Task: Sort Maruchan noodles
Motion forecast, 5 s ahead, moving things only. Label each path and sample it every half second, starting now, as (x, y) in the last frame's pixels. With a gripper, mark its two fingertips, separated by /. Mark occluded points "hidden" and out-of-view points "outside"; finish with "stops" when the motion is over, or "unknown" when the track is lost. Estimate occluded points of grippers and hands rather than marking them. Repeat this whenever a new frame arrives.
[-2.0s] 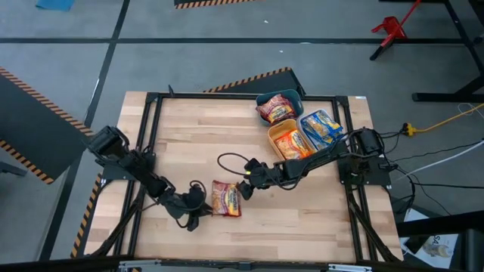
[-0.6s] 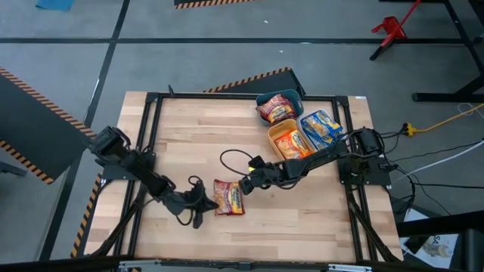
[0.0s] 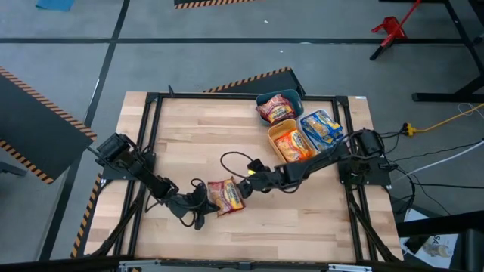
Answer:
dark red Maruchan noodle packet: (226, 196) (226, 195) (226, 195) (225, 193) (225, 189) (224, 189) (223, 173) (238, 129) (265, 102) (275, 103) (276, 104)
robot's left gripper: (220, 209)/(220, 209) (219, 209)/(219, 209) (219, 208)/(219, 208) (220, 206)/(220, 206) (221, 204)/(221, 204) (221, 209)/(221, 209) (216, 206)/(216, 206) (212, 187)/(212, 187) stops
robot's right gripper: (236, 185)/(245, 179) (232, 190)/(240, 183) (229, 200)/(235, 191) (228, 197)/(233, 188) (228, 198)/(233, 190) (227, 197)/(229, 193) (223, 186)/(225, 184) (226, 131)/(229, 131) (261, 105)/(265, 108) (271, 98)/(273, 102) (269, 102)/(272, 106)

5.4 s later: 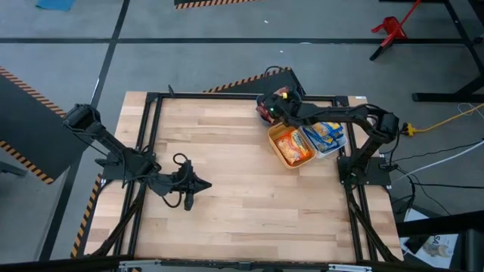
robot's left gripper: (212, 185)/(212, 185) (212, 186)/(212, 186) (212, 185)/(212, 185) (211, 182)/(211, 182) (185, 138)/(185, 138) (179, 144)/(179, 144) (184, 154)/(184, 154) (185, 146)/(185, 146) (192, 145)/(192, 145) (196, 145)/(196, 145) (197, 147)/(197, 147)
robot's right gripper: (269, 102)/(272, 106) (267, 101)/(274, 107) (274, 103)/(283, 110) (275, 104)/(286, 107) (292, 110)/(294, 101) (301, 129)/(300, 119) (332, 132)/(324, 122) (337, 126)/(335, 118) (313, 136)/(311, 127) (304, 140)/(305, 132) (304, 148)/(303, 140)

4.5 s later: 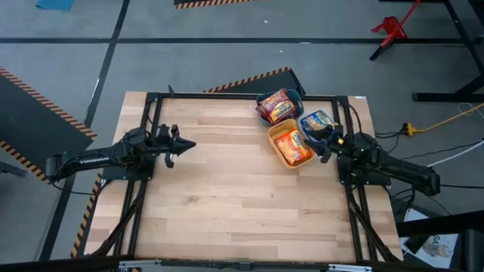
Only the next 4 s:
robot's right gripper: (304, 140)/(305, 132) (304, 148)/(303, 140) (303, 151)/(302, 143) (303, 158)/(301, 150) stops

